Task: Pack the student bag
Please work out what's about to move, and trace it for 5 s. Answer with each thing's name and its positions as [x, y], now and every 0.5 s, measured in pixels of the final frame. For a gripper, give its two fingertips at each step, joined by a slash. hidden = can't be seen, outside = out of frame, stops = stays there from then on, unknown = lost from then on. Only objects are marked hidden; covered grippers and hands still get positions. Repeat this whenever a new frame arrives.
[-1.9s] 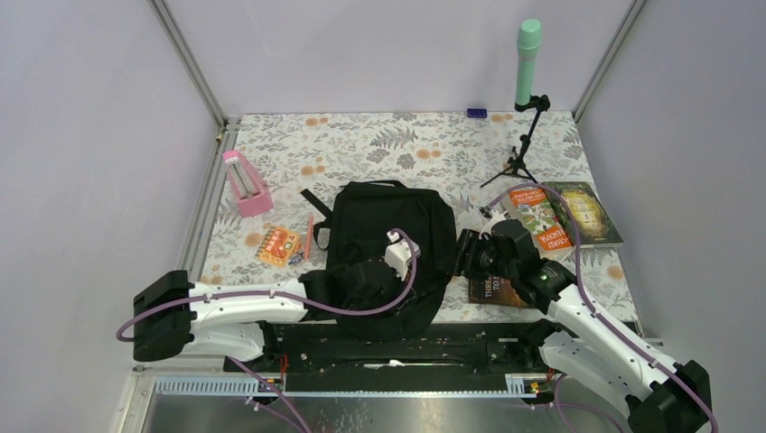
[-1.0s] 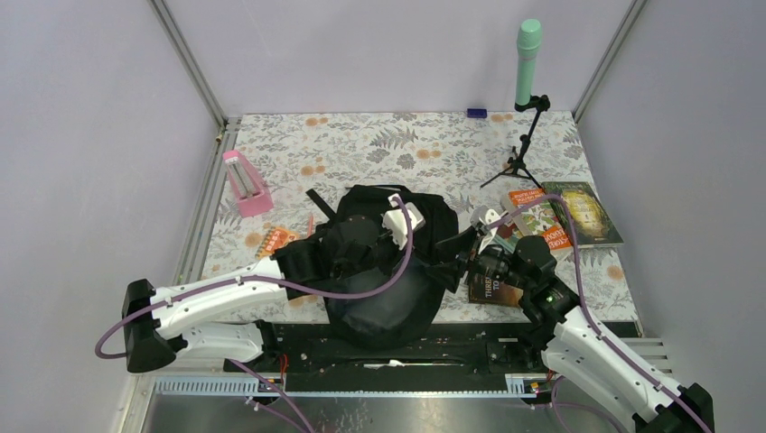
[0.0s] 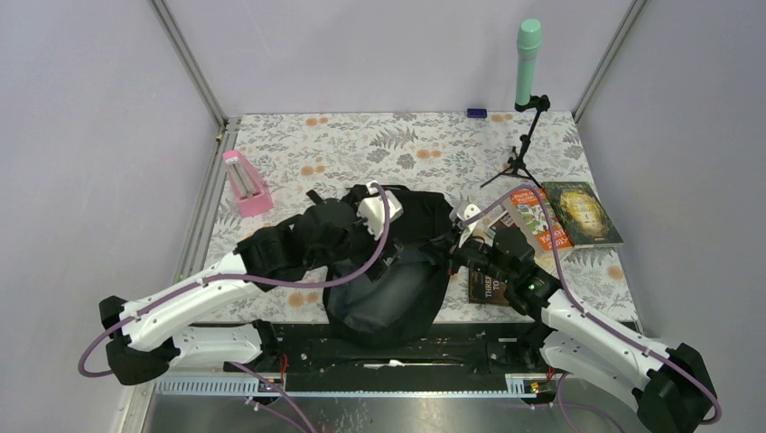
robot's left gripper: [372, 224]/[397, 257] [363, 234]/[378, 253] [376, 236]/[376, 236] [373, 220]/[373, 220] stops
robot's right gripper: [419, 245]/[419, 245] [424, 242]/[424, 242] [438, 230]/[444, 226] [467, 222]/[503, 220] [541, 225]/[562, 253] [586, 228]/[589, 260] [597, 230]/[596, 261] [601, 228]/[598, 255] [598, 230]/[596, 241] [601, 226]/[600, 233] [614, 217]/[614, 223]

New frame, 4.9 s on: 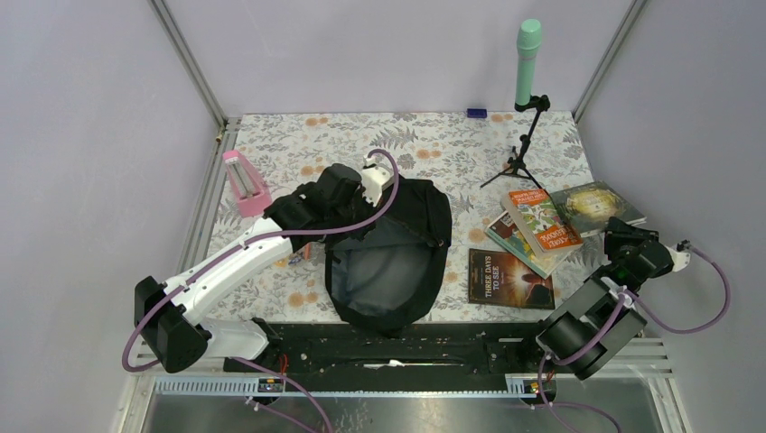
black backpack: [388, 255] [388, 255] [390, 248] [393, 220] [394, 202] [394, 202] [394, 203] [392, 206] stops
dark green book with gold emblem: [595, 208] [591, 205] [562, 205] [516, 206] [473, 208] [436, 215] [420, 215] [420, 204] [405, 200] hidden [387, 206]
robot's left gripper: [374, 226]/[374, 226] [374, 226]/[374, 226] [383, 211]/[383, 211] [398, 166]/[398, 166] [397, 162]/[397, 162] [399, 161]/[399, 161] [396, 168]/[396, 168] [401, 173]/[401, 173] [405, 178]/[405, 178] [408, 179]/[408, 179] [402, 189]/[402, 189]
robot's right gripper: [614, 217]/[614, 223] [618, 212]/[618, 218] [583, 214]/[584, 219] [540, 204]/[541, 209] [501, 204]/[503, 209] [454, 209]/[457, 213] [451, 211]/[453, 215] [450, 198]/[452, 202] [426, 194]/[428, 198] [409, 191]/[411, 195] [404, 196]/[412, 205]

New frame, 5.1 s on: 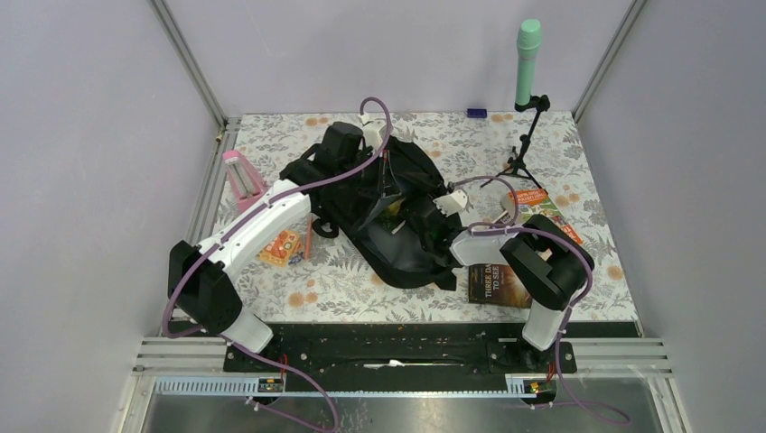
robot's left gripper: [401, 191]/[401, 191] [398, 192]/[398, 192] [394, 195]/[394, 195] [389, 199]/[389, 199] [388, 203]/[388, 203] stops
robot's right gripper: [404, 201]/[415, 211] [409, 211]/[425, 218] [453, 218]/[483, 226] [528, 212]/[554, 235] [554, 224]/[565, 255] [547, 234]/[552, 264] [552, 228]/[553, 255] [553, 226]/[551, 250] stops

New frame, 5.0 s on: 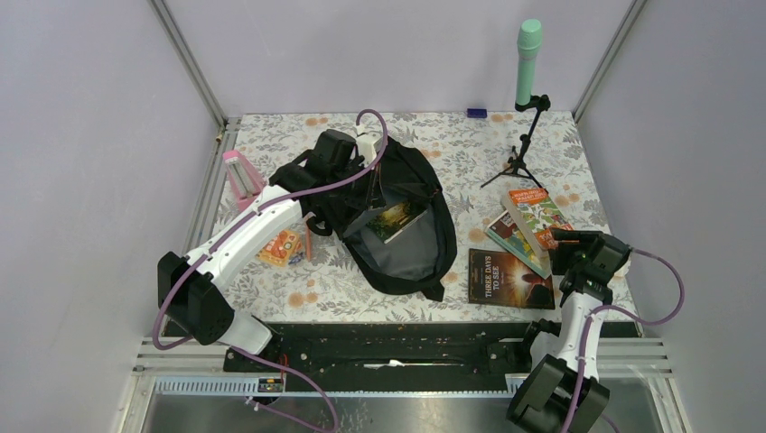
orange Treehouse paperback: [540, 221] [541, 220] [541, 220] [540, 221] [541, 221] [541, 223] [537, 226] [526, 225] [513, 227] [507, 223] [496, 223]
robot's left gripper: [386, 205]/[386, 205] [386, 205]/[386, 205] [386, 205]/[386, 205] [386, 205]/[386, 205] [386, 205]/[386, 205] [385, 204]/[386, 205] [380, 193]/[403, 203] [420, 179]/[435, 205] [474, 189]/[485, 225] [479, 190]/[488, 213] [484, 207]/[484, 207]
robot's right gripper: [553, 228]/[551, 248] [553, 229]/[551, 244] [554, 230]/[552, 239] [555, 229]/[552, 239] [558, 229]/[557, 232] [561, 227]/[561, 227] [559, 220]/[559, 220] [545, 192]/[545, 192] [518, 189]/[518, 189] [512, 189]/[512, 189] [505, 179]/[515, 194]

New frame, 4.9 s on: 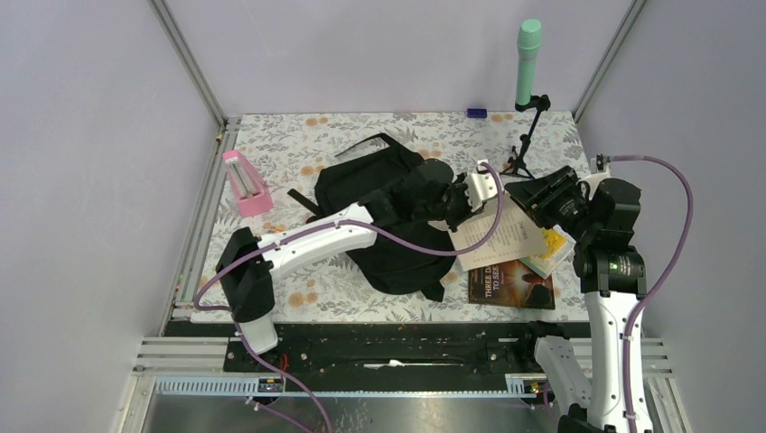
orange Treehouse paperback: [498, 226] [476, 197] [439, 171] [421, 165] [415, 162] [415, 162] [422, 171] [429, 179] [431, 186] [430, 188] [415, 184]
robot's left gripper: [484, 208]/[484, 208] [479, 167]/[479, 167] [433, 147]/[433, 147] [421, 141]/[421, 141] [411, 135]/[411, 135] [415, 136]/[415, 136] [398, 146]/[398, 146] [390, 158]/[404, 198] [384, 171]/[403, 187] [415, 195]/[418, 201] [393, 192]/[395, 194]
robot's right gripper: [507, 183]/[512, 192] [518, 161]/[539, 178] [496, 184]/[506, 198] [463, 180]/[463, 183] [440, 182]/[433, 178] [437, 183]/[429, 174] [442, 179]/[441, 178] [448, 183]/[448, 181] [444, 189]/[443, 185] [439, 187]/[439, 184] [459, 193]/[461, 180]

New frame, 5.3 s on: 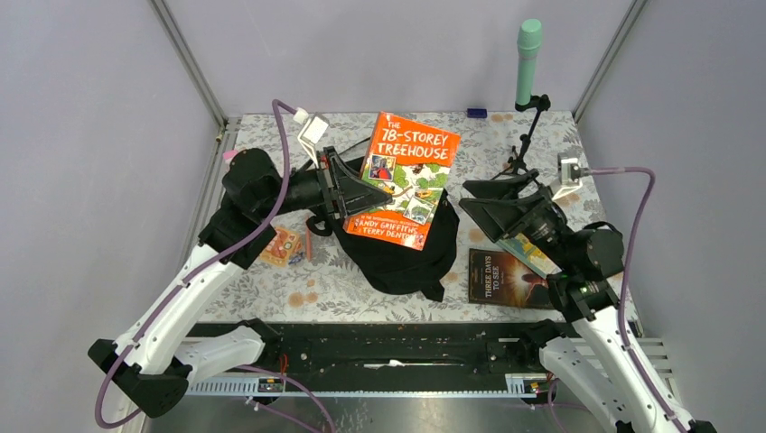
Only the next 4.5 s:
orange Treehouse paperback: [402, 181] [403, 181] [416, 189] [450, 209] [487, 240] [485, 252] [485, 257] [482, 258] [473, 259] [464, 261]
robot's left gripper: [390, 192]/[392, 195] [393, 194]/[394, 197] [398, 198]/[398, 201] [381, 211]/[401, 231] [393, 251]/[411, 273] [400, 248]/[416, 268] [401, 253]/[410, 264] [406, 263]/[411, 271] [407, 266]/[407, 266] [407, 218]/[407, 218]
robot's right gripper: [460, 196]/[464, 181] [425, 193]/[424, 182] [414, 192]/[412, 188] [462, 198]/[466, 200] [484, 250]/[490, 253] [484, 256]/[490, 259] [484, 256]/[489, 259] [484, 256]/[489, 259] [484, 258]/[489, 262] [465, 259]/[470, 262]

